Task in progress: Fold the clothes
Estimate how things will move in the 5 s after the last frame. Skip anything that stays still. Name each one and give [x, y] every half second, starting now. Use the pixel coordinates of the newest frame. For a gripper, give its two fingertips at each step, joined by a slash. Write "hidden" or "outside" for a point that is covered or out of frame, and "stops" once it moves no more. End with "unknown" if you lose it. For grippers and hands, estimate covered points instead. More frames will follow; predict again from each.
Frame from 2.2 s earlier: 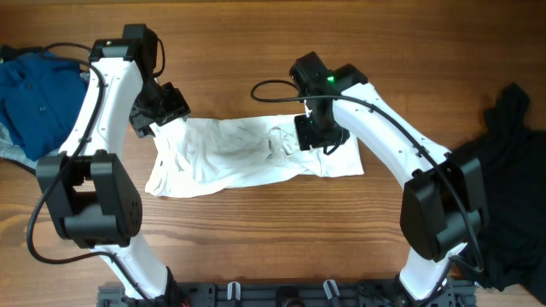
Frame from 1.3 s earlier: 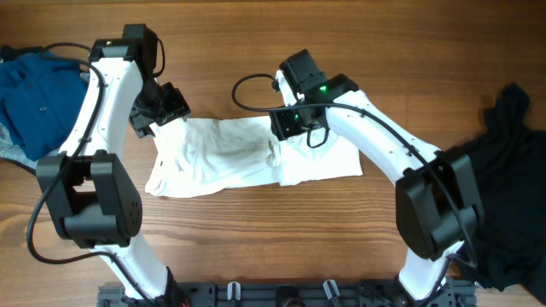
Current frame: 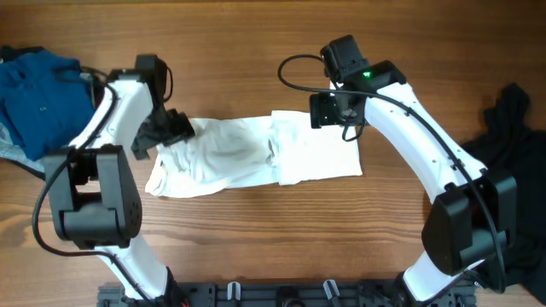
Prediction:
white garment: [253, 154] [244, 152] [235, 149] [231, 148] [232, 148] [232, 148] [233, 146] [252, 148] stops
robot's left gripper: [148, 155]/[182, 140] [179, 160]/[181, 159] [135, 131]/[136, 130] [251, 134]/[258, 133] [156, 117]/[169, 109] [129, 124]/[146, 111] [129, 124]/[146, 111] [130, 128]/[148, 115] [183, 138]/[203, 129] [192, 143]/[213, 135] [192, 144]/[213, 135]
robot's right gripper: [316, 118]/[351, 116] [316, 118]/[351, 116] [346, 110]/[382, 113] [347, 113]/[383, 116] [244, 154]/[270, 131] [214, 160]/[235, 145] [246, 159]/[246, 159] [294, 149]/[313, 146] [273, 141]/[293, 133] [277, 146]/[297, 139] [281, 143]/[281, 143]

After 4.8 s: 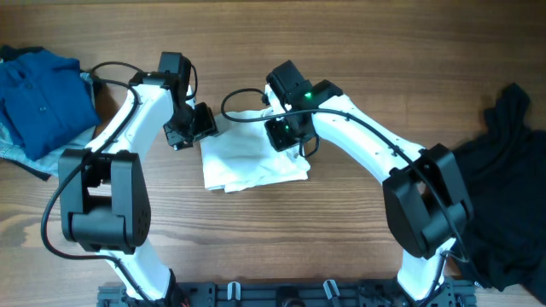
white garment: [253, 151] [257, 151] [267, 150] [267, 158] [266, 163] [266, 163] [267, 164] [254, 161] [179, 135] [105, 108] [45, 89]
robot's left gripper: [192, 143]/[213, 134] [192, 145]/[213, 136] [197, 92]/[215, 86] [210, 147]/[227, 143] [198, 165]/[219, 161] [229, 107]/[259, 101] [272, 123]/[291, 122] [272, 124]/[272, 124] [142, 56]/[142, 56] [9, 28]/[10, 28] outside
robot's right gripper: [273, 143]/[284, 139] [319, 142]/[322, 142] [308, 130]/[320, 130] [306, 169]/[318, 169] [310, 139]/[325, 136] [324, 135]/[347, 133] [331, 132]/[356, 132] [337, 131]/[362, 132] stops

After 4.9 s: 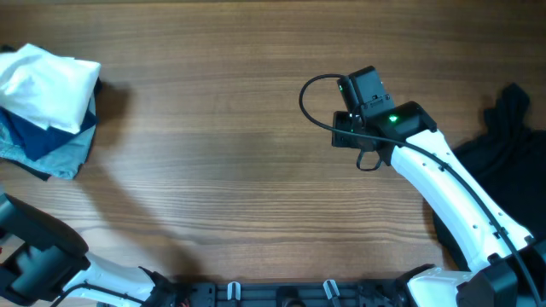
robot's left gripper: outside outside outside outside outside outside outside [48, 48]/[65, 36] [170, 126]/[211, 118] [144, 134]/[191, 127] [131, 154]/[183, 151]
robot's right gripper: [339, 129]/[364, 131] [338, 128]/[364, 130] [338, 128]/[364, 130] [338, 128]/[364, 130] [337, 128]/[364, 129] [337, 128]/[364, 129] [337, 128]/[364, 129] [324, 106]/[359, 111] [368, 111]/[407, 122] [392, 139]/[436, 149] [388, 158]/[431, 169]

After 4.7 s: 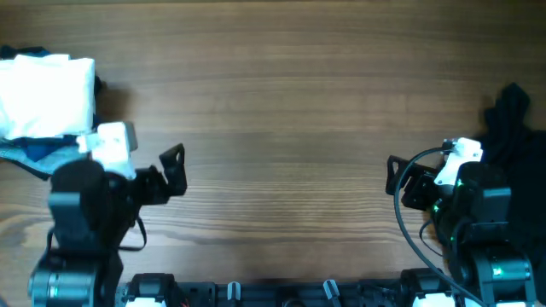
robot's left gripper: [135, 151]/[186, 147] [131, 154]/[183, 151] [131, 155]/[183, 152] [131, 155]/[183, 152] [131, 155]/[183, 152] [133, 181]/[184, 177] [146, 177]/[192, 177] [144, 164]/[188, 163] stops
robot's right gripper: [391, 158]/[435, 169] [385, 159]/[428, 170] [387, 159]/[432, 156] [378, 161]/[426, 152] stops

